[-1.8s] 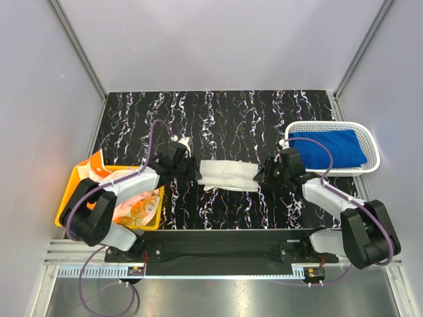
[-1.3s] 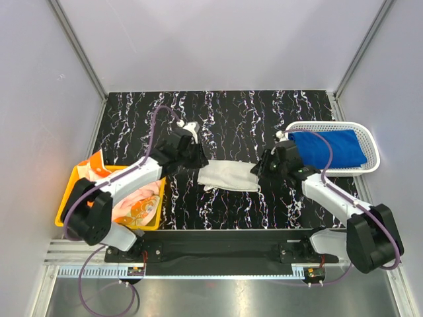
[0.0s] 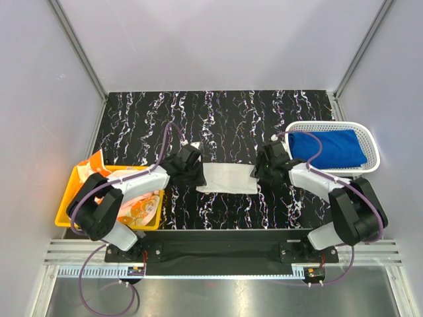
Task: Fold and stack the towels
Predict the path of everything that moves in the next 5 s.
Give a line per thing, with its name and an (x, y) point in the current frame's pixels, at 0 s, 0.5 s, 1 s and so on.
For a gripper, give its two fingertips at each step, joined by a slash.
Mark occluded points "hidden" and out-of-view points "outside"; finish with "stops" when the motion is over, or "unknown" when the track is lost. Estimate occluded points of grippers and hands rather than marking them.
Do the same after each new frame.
light grey towel: (228, 178) (226, 178) (245, 171) (288, 145) (308, 145) (321, 146) stops
robot's left gripper: (205, 183)/(205, 183) (205, 177)/(205, 177) (198, 178)/(198, 178) (191, 192)/(191, 192) (192, 193)/(192, 193) (193, 192)/(193, 192) (192, 193)/(193, 193) (192, 175)/(194, 175) (167, 175)/(172, 174) (139, 192)/(145, 186) (145, 187)/(148, 184)
robot's right gripper: (252, 175)/(262, 178) (247, 175)/(248, 175) (264, 161)/(264, 161) (311, 138)/(311, 138) (336, 136)/(336, 136) (348, 136)/(348, 136) (340, 135)/(362, 140) (301, 109)/(320, 121) (225, 155)/(246, 154) (220, 160)/(241, 158) (221, 162)/(241, 160)

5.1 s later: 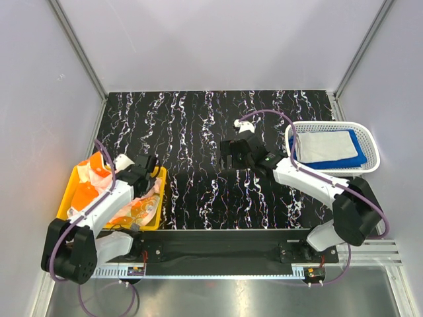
pink towel: (124, 190) (125, 189) (135, 186) (164, 181) (196, 183) (216, 205) (221, 211) (223, 213) (223, 213) (228, 208) (233, 202)
robot's left gripper: (146, 186)/(146, 185) (144, 181)/(144, 181) (142, 171)/(142, 171) (185, 140)/(185, 140) (254, 171)/(254, 171) (272, 216)/(272, 216) (232, 185)/(241, 187) (170, 194)/(179, 186) (168, 207)/(175, 198) (172, 199)/(181, 189) (180, 181)/(190, 173)
robot's right gripper: (221, 162)/(241, 159) (220, 162)/(240, 159) (220, 162)/(240, 159) (233, 145)/(255, 145) (265, 128)/(288, 134) (258, 141)/(279, 146) (236, 151)/(255, 152) (194, 164)/(207, 157) (194, 169)/(200, 165) (208, 160)/(208, 160) (228, 152)/(228, 152)

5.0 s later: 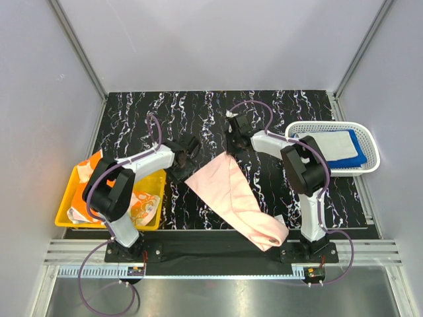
pink towel: (233, 201) (233, 201) (233, 198) (218, 173) (211, 159) (212, 151) (215, 145) (218, 138) (217, 147) (217, 155) (217, 157)
robot's left gripper: (180, 181)/(190, 174) (184, 184)/(190, 179) (188, 177)/(188, 177) (180, 132)/(180, 132) (169, 120)/(169, 120) (159, 107)/(159, 107) (179, 83)/(179, 83) (190, 85)/(190, 85) (190, 116)/(190, 116) (186, 131)/(186, 131) (185, 146)/(185, 146)
robot's right gripper: (229, 153)/(229, 153) (230, 153)/(230, 153) (231, 152)/(231, 152) (238, 122)/(238, 122) (248, 116)/(248, 116) (259, 109)/(259, 109) (250, 89)/(250, 89) (248, 93)/(248, 93) (247, 118)/(247, 118) (241, 140)/(241, 140) (243, 150)/(243, 150)

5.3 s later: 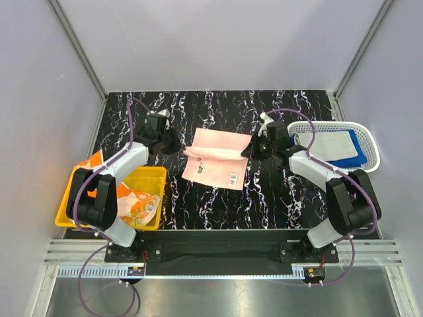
robot's left gripper: (184, 148)/(184, 148) (183, 152)/(183, 152) (182, 144)/(182, 144) (182, 151)/(182, 151) (184, 164)/(184, 164) (185, 166)/(185, 166) (184, 148)/(184, 148) (179, 167)/(179, 167) (177, 170)/(180, 170) (176, 162)/(181, 161) (187, 138)/(195, 137)
robot's right gripper: (243, 154)/(243, 154) (243, 157)/(243, 157) (244, 150)/(244, 150) (242, 165)/(242, 165) (240, 174)/(240, 174) (237, 176)/(238, 176) (238, 174)/(238, 174) (235, 177)/(235, 177) (231, 181)/(236, 181) (234, 178)/(240, 178) (251, 154)/(258, 157)

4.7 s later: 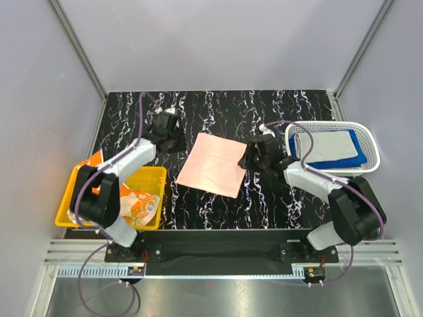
pink towel: (215, 166) (215, 166) (219, 161) (221, 158) stops
robot's left gripper: (181, 149)/(187, 148) (190, 137)/(199, 136) (185, 143)/(196, 141) (184, 147)/(196, 144) (185, 138)/(196, 135) (186, 136)/(196, 133) (189, 135)/(196, 133) (191, 134)/(195, 133) (192, 134)/(195, 134) stops
robot's right gripper: (239, 164)/(246, 165) (251, 152)/(258, 154) (251, 141)/(253, 142) (246, 136)/(249, 136) (246, 136)/(252, 137) (247, 136)/(252, 137) (247, 135)/(252, 135) (246, 134)/(251, 134) (245, 130)/(250, 131) (245, 132)/(247, 132) (246, 131)/(246, 131)

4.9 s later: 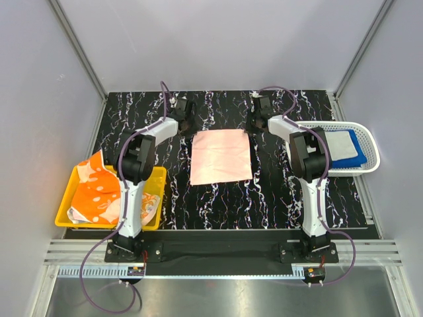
pink towel: (221, 157) (220, 149) (220, 153) (220, 159) (220, 163) stops
robot's left gripper: (195, 133)/(195, 133) (194, 123)/(194, 123) (193, 130)/(193, 130) (193, 144)/(193, 144) (191, 153)/(191, 153) (190, 160)/(190, 160) (187, 159)/(190, 158) (195, 162)/(197, 162) (187, 167)/(194, 166) (184, 176)/(192, 173) (186, 178)/(192, 176)
robot's right gripper: (246, 131)/(246, 131) (248, 122)/(248, 122) (250, 129)/(250, 129) (250, 144)/(250, 144) (251, 155)/(251, 155) (250, 161)/(250, 161) (249, 161)/(254, 162) (246, 162)/(251, 163) (246, 166)/(254, 167) (244, 174)/(253, 176) (245, 179)/(252, 181)

